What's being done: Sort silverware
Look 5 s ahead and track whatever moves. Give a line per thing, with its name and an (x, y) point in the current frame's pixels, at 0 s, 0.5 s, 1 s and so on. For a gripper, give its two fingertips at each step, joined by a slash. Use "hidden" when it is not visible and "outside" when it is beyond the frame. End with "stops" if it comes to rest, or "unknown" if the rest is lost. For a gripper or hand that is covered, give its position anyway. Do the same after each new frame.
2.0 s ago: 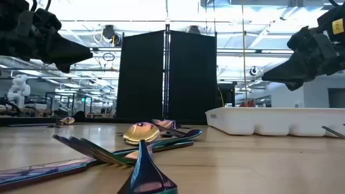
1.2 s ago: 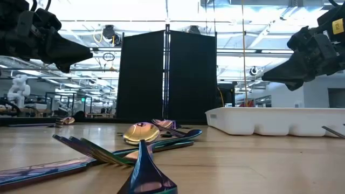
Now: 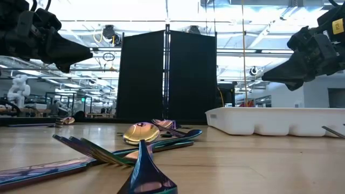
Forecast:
robot's left gripper: (93, 57)/(90, 53) (93, 57)/(90, 53) (93, 57)/(90, 53) (93, 57)/(90, 53) (93, 53)/(90, 48) (94, 40)/(91, 32) (114, 31)/(112, 25) (149, 43)/(145, 41) (172, 88)/(164, 90) (172, 119)/(164, 122) (171, 122)/(163, 124)
robot's right gripper: (264, 76)/(262, 78) (264, 76)/(262, 78) (264, 76)/(262, 78) (264, 76)/(262, 78) (260, 60)/(259, 63) (261, 43)/(259, 46) (250, 37)/(248, 40) (244, 35)/(241, 39) (256, 59)/(252, 62) (251, 59)/(247, 61) (251, 59)/(247, 62)

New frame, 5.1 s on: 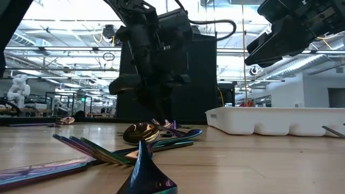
iridescent knife: (169, 129) (172, 130) (175, 130) (178, 130) (192, 109) (206, 87) (216, 79) (221, 91) (226, 103) (231, 106) (236, 105)
robot's left gripper: (170, 125)/(162, 127) (163, 130)/(155, 132) (163, 130)/(156, 132) (162, 130)/(159, 131) (169, 99)/(166, 99) (200, 81)/(197, 82) (218, 70)/(215, 72) (226, 98)/(223, 100) (230, 105)/(227, 107) (235, 102)/(233, 104) (233, 104)/(230, 106)
robot's right gripper: (251, 59)/(247, 62) (251, 59)/(247, 62) (251, 59)/(247, 62) (251, 59)/(247, 62) (254, 53)/(250, 56) (264, 49)/(261, 52) (261, 51)/(258, 52) (256, 52)/(254, 52) (255, 53)/(254, 53) (256, 54)/(255, 55) (257, 56)/(256, 56)

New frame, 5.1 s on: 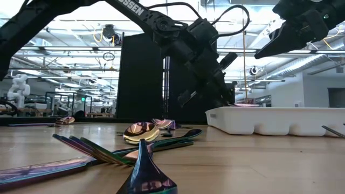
robot's left gripper: (232, 105)/(229, 108) (226, 110)/(224, 112) (226, 110)/(224, 112) (225, 111)/(222, 113) (229, 108)/(221, 114) (228, 81)/(221, 88) (205, 92)/(198, 94) (206, 83)/(200, 86) (207, 83)/(200, 86) (206, 84)/(200, 86) (192, 67)/(186, 66)
robot's right gripper: (257, 56)/(256, 56) (257, 56)/(256, 56) (257, 56)/(256, 57) (257, 56)/(256, 57) (258, 56)/(256, 57) (258, 57)/(257, 58) (311, 67)/(306, 72) outside outside outside (314, 30)/(314, 30)

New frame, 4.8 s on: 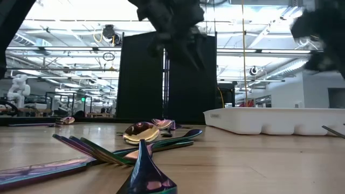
robot's left gripper: (203, 70)/(197, 72) (159, 73)/(151, 68) (135, 48)/(126, 37) (131, 44)/(132, 38) (159, 69)/(165, 67) outside outside outside stops
robot's right gripper: outside (275, 20)/(275, 20) (285, 33)/(285, 33) (273, 2)/(273, 2) (297, 7)/(297, 7) outside outside outside outside outside outside

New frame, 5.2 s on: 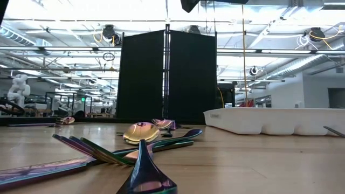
iridescent knife: hidden (343, 79) (330, 50) (291, 30) (253, 10) (233, 3) (225, 3) (221, 5) (219, 6) (207, 21) (203, 39)
robot's left gripper: outside outside (222, 24)/(232, 10) (169, 1)/outside outside outside outside outside outside outside (201, 46)/(202, 46)
robot's right gripper: outside outside outside (309, 50)/(307, 51) outside outside outside outside outside outside outside

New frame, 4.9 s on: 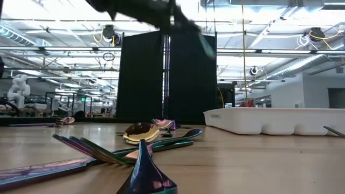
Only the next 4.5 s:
iridescent knife: (198, 33) (226, 64) (228, 83) (224, 98) (225, 103) hidden hidden hidden hidden hidden
robot's left gripper: (201, 35)/(201, 35) (229, 65)/(229, 65) (230, 97)/(230, 97) (228, 102)/(229, 101) (227, 103)/(229, 101) (226, 105)/(228, 102) (229, 83)/(231, 80) (179, 22)/(180, 19) (101, 39)/(102, 39) (56, 77)/(57, 77)

